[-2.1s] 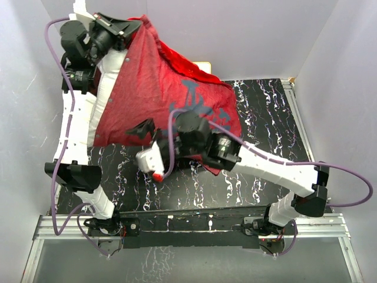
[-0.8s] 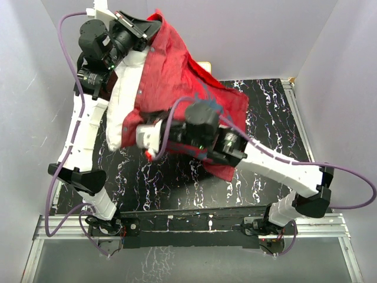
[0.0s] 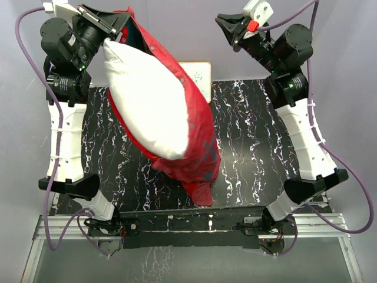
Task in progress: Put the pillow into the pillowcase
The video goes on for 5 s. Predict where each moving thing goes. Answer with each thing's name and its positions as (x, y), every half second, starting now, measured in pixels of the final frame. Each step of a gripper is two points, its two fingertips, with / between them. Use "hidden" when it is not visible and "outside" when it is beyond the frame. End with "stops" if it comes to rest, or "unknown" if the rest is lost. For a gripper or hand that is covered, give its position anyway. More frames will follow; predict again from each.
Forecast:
red patterned pillowcase: (172, 118) (173, 117) (175, 117) (181, 115) (194, 110) (201, 108) (203, 102) (193, 102) (195, 104) (197, 103) (197, 101)
white pillow: (159, 108) (159, 106) (159, 104) (166, 100) (184, 94) (193, 92) (197, 82) (184, 80) (192, 74) (197, 71) (198, 69)
small yellow-framed whiteboard: (189, 83) (189, 83) (189, 83) (189, 83) hidden hidden hidden hidden (164, 89) stops
robot's left gripper: (126, 12)/(126, 12) (140, 16)/(140, 15) (150, 17)/(151, 16) (133, 41)/(144, 29) (111, 95)/(128, 87) (134, 108)/(151, 106) (159, 84)/(159, 84) (146, 63)/(147, 63) (141, 49)/(141, 49) (147, 44)/(147, 43) (149, 42)/(149, 41)
robot's right gripper: (212, 19)/(214, 16) (179, 113)/(178, 73) (137, 116)/(139, 108) (193, 82)/(194, 80) (210, 75)/(211, 73) (224, 74)/(225, 72) (226, 66)/(227, 64) (204, 44)/(211, 37) (262, 68)/(277, 58) (261, 93)/(267, 74) (235, 98)/(245, 85)

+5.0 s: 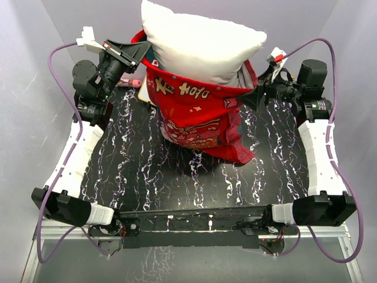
red patterned pillowcase: (197, 101) (201, 90) (215, 93) (221, 88) (238, 84) (261, 90) (224, 117) (211, 132) stops
white pillow: (199, 68) (202, 60) (215, 70) (220, 74) (236, 73) (256, 85) (219, 116) (207, 133) (206, 136) stops
robot's left gripper: (148, 42)/(149, 41) (151, 9)/(151, 9) outside outside (183, 1)/(183, 1) (190, 78)/(190, 78) (162, 125)/(166, 122) (125, 123)/(146, 116) (150, 119)/(169, 112) (150, 95)/(167, 89) (146, 99)/(163, 93)
robot's right gripper: (236, 97)/(245, 85) (252, 45)/(253, 44) (282, 15)/(284, 14) (241, 14)/(242, 13) outside (252, 6)/(253, 4) (179, 71)/(180, 70) (202, 95)/(212, 78) (238, 91)/(257, 89) (253, 71)/(276, 72) (253, 71)/(276, 73)

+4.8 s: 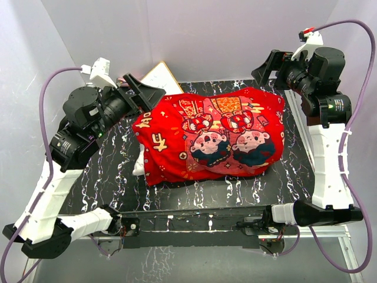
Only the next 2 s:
robot's left gripper: (148, 96)/(165, 90) (147, 102)/(163, 95) (148, 103)/(164, 96) (149, 103)/(165, 97) (151, 104)/(167, 98)

